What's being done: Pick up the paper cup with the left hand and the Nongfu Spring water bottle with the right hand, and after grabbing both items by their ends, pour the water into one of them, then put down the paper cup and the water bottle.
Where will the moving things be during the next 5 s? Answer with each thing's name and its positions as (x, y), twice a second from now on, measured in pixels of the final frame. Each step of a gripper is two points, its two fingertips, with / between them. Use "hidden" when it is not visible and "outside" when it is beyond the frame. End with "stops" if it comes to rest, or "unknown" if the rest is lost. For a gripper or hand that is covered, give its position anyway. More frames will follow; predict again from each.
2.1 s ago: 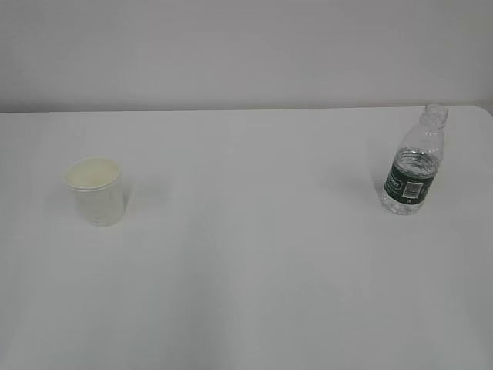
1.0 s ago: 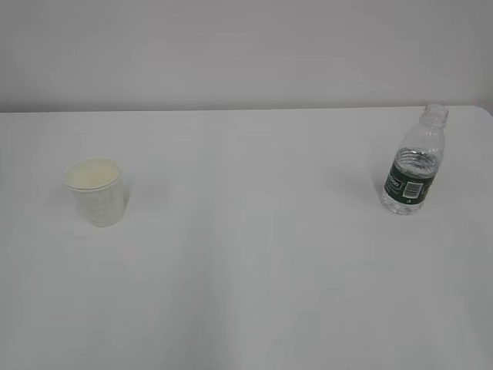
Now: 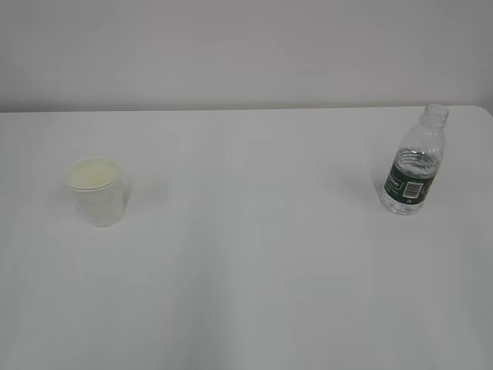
robot's left gripper: outside outside outside outside outside outside outside outside outside outside/(3, 116) outside/(13, 144)
robot's right gripper: outside outside outside outside outside outside outside outside outside outside (459, 175)/outside

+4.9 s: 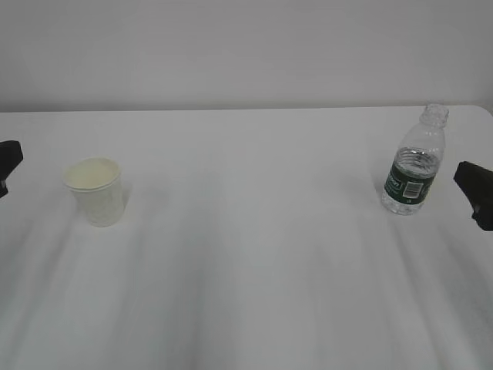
clear water bottle with green label: (415, 162) (415, 162) (415, 162) (415, 162) (415, 162) (415, 162) (415, 162) (416, 161) (417, 158) (418, 157) (418, 152)
robot's left gripper: outside/(14, 144) outside/(19, 154) (25, 196)/(59, 201) (49, 213)/(86, 222) (50, 216)/(88, 228) (49, 216)/(87, 228) (43, 215)/(81, 225) (42, 214)/(81, 224) (46, 226)/(84, 236) stops
robot's right gripper: (463, 171)/outside (446, 172)/(488, 173) (446, 168)/(489, 163) (429, 215)/(472, 209) (413, 220)/(456, 216) (399, 199)/(440, 196) (392, 188)/(431, 186) (385, 184)/(421, 183) (382, 171)/(418, 170) (383, 169)/(415, 168) (386, 169)/(411, 168)

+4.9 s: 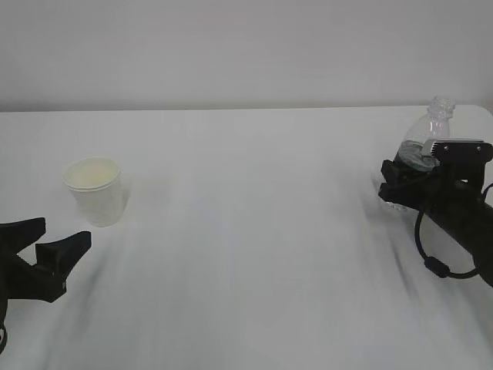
white paper cup: (96, 192) (96, 192) (96, 192) (96, 192) (96, 192) (96, 192) (96, 192) (97, 191) (99, 190) (105, 189) (116, 186)
clear water bottle with green label: (418, 155) (418, 139) (434, 138) (440, 133) (446, 128) (448, 127) stops
robot's left gripper: (46, 226)/(84, 236) (44, 225)/(82, 234) (44, 225)/(80, 234) (28, 222)/(75, 230) (43, 204)/(88, 207) (59, 213)/(101, 217) (78, 213)/(117, 217) (86, 195)/(124, 199) (92, 193)/(129, 196) (95, 186)/(128, 188) (98, 184)/(125, 186)
robot's right gripper: (386, 169)/(411, 168) (387, 156)/(413, 150) (399, 159)/(427, 152) (410, 149)/(440, 141) stops

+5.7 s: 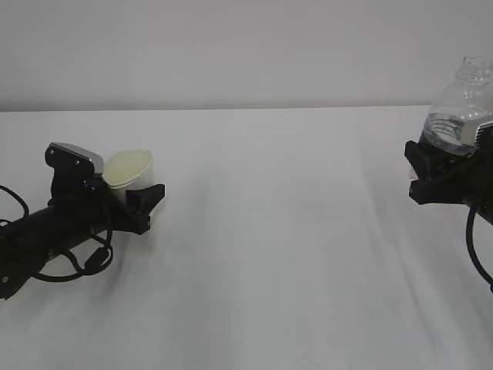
white paper cup: (132, 183) (171, 195) (211, 208) (250, 220) (283, 236) (300, 243) (307, 244) (316, 247) (339, 264) (337, 255) (339, 256)
clear water bottle with green label: (451, 126) (455, 133) (460, 141) (464, 148) (472, 157) (480, 164) (486, 168) (482, 165) (478, 169) (472, 172) (468, 175)
robot's left gripper: (136, 180)/(159, 188) (168, 195)/(186, 208) (212, 217)/(228, 235) (265, 215)/(282, 237) (306, 233)/(320, 262) (322, 226)/(336, 255) (322, 237)/(335, 268) (327, 234)/(341, 264) (353, 256)/(368, 289) (351, 247)/(367, 279) (354, 250)/(371, 282)
robot's right gripper: (411, 149)/(441, 141) (411, 149)/(441, 141) (416, 146)/(447, 137) (424, 170)/(456, 162) (431, 181)/(464, 172) (445, 184)/(479, 174) (448, 190)/(482, 178) (447, 186)/(481, 168) (448, 189)/(479, 164) stops

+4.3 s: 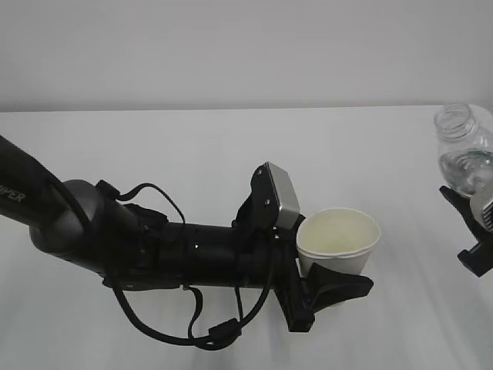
white paper cup: (337, 255) (337, 254) (343, 259) (347, 261) (352, 264) stops
clear water bottle with green label: (474, 171) (470, 174) (465, 177) (461, 182) (457, 187) (453, 191) (452, 189) (450, 188) (447, 189) stops
robot's left gripper: (351, 248)/(367, 280) (350, 247)/(367, 278) (356, 251)/(374, 283) (373, 261)/(391, 296) (373, 258)/(391, 292) (368, 258)/(387, 291) (367, 259)/(386, 292) (367, 259)/(386, 292) (367, 259)/(386, 292) (366, 255)/(385, 287) (366, 255)/(385, 287)
robot's right gripper: (449, 191)/(479, 163) (450, 192)/(477, 162) (450, 193)/(475, 161) (447, 196)/(468, 162) (446, 197)/(464, 162) (444, 196)/(461, 160) (444, 189)/(459, 153) (441, 190)/(456, 154) (441, 187)/(454, 151) (441, 187)/(453, 151) (441, 184)/(452, 148)

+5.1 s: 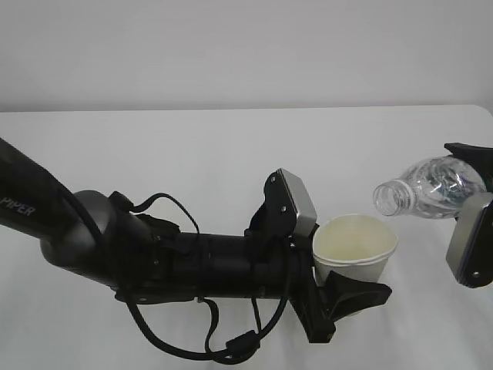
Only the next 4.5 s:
white paper cup: (354, 263) (353, 260) (351, 259) (351, 258) (351, 258) (351, 259) (351, 259) (349, 257) (344, 253) (344, 254)
clear water bottle with green label: (444, 187) (443, 176) (441, 174) stops
robot's right gripper: (441, 184)/(452, 148) (440, 169)/(452, 133) (438, 169)/(448, 133) (437, 167)/(447, 131) stops

